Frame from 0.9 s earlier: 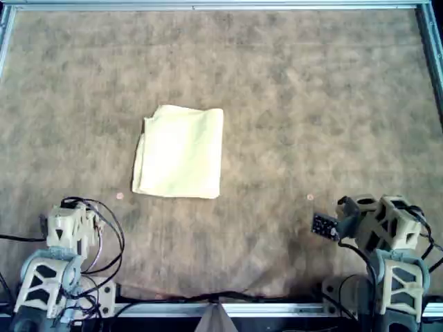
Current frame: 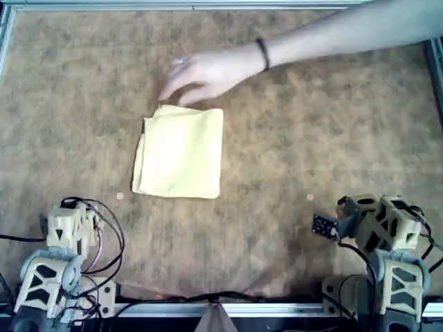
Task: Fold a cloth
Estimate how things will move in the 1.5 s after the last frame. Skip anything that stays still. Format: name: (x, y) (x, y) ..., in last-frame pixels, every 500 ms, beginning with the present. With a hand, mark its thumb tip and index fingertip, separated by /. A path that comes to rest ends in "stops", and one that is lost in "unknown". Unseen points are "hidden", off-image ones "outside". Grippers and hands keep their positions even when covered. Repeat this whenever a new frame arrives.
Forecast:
yellow cloth: (181, 154) (178, 157) (178, 158) (233, 120)
hand on the left: (180, 104)/(160, 99) (166, 120)/(158, 116) (158, 129)/(141, 120) (283, 61)/(269, 52)
hand on the right: outside (436, 45)/(424, 47) (354, 43)/(333, 58) (314, 24)/(289, 25)

